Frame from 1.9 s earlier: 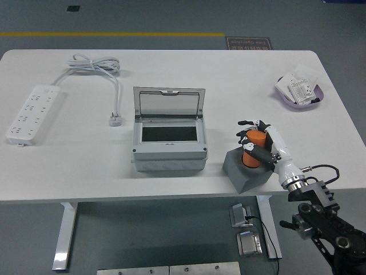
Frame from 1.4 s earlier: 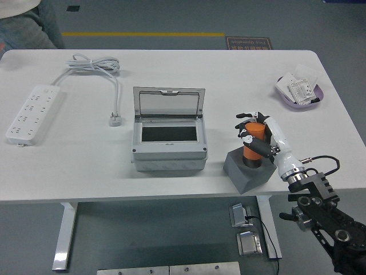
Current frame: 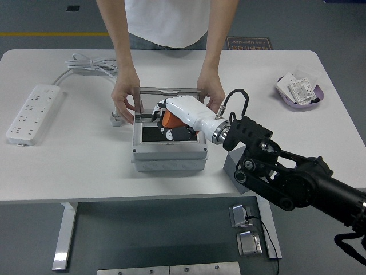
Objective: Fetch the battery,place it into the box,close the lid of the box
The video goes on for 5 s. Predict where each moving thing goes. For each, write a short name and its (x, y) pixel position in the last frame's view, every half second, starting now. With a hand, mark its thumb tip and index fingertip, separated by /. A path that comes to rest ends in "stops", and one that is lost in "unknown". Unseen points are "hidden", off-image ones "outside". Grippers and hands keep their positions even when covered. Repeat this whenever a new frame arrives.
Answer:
orange cylindrical battery: (179, 123) (174, 121) (176, 117) (165, 133) (158, 140) stops
transparent hinged box lid: (169, 103) (169, 103) (169, 103) (169, 103) (169, 103) (169, 103) (169, 103) (169, 103) (169, 106) (169, 112) (169, 117)
white and black robot hand: (164, 131)/(152, 120) (157, 128)/(147, 119) (158, 123)/(148, 112) (147, 124)/(145, 107) (157, 99)/(157, 83) (156, 83)/(157, 70) (154, 75)/(156, 66) (160, 87)/(162, 77) (158, 101)/(159, 90) (156, 116)/(154, 103) (153, 132)/(153, 117)
human hand on the right: (200, 103)/(206, 107) (199, 104)/(205, 110) (199, 104)/(205, 109) (199, 105)/(204, 108) (198, 106)/(203, 109) (196, 109)/(202, 109) (195, 111)/(202, 109) (195, 111)/(202, 109) (196, 111)/(203, 109) (198, 108)/(204, 109) (200, 106)/(206, 106)

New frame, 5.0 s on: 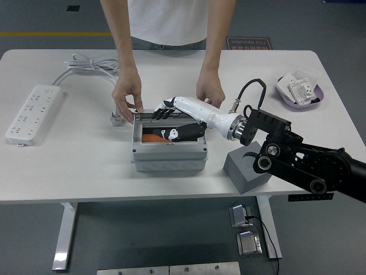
transparent hinged box lid: (169, 117) (169, 128) stops
white and black robot hand: (153, 132)/(153, 117) (156, 139)/(153, 123) (166, 136)/(164, 122) (186, 112)/(185, 100) (199, 77)/(196, 68) (228, 41)/(215, 36) (266, 37)/(255, 31) (317, 50)/(298, 45) (353, 63)/(326, 61) (330, 66)/(307, 67) (332, 73)/(311, 72)
human hand on the left: (141, 112)/(136, 108) (141, 112)/(136, 108) (97, 49)/(102, 58) outside outside outside outside outside outside outside outside
human hand on the right: (200, 106)/(206, 106) (200, 107)/(205, 105) (181, 87)/(189, 91) outside outside outside outside outside outside outside outside

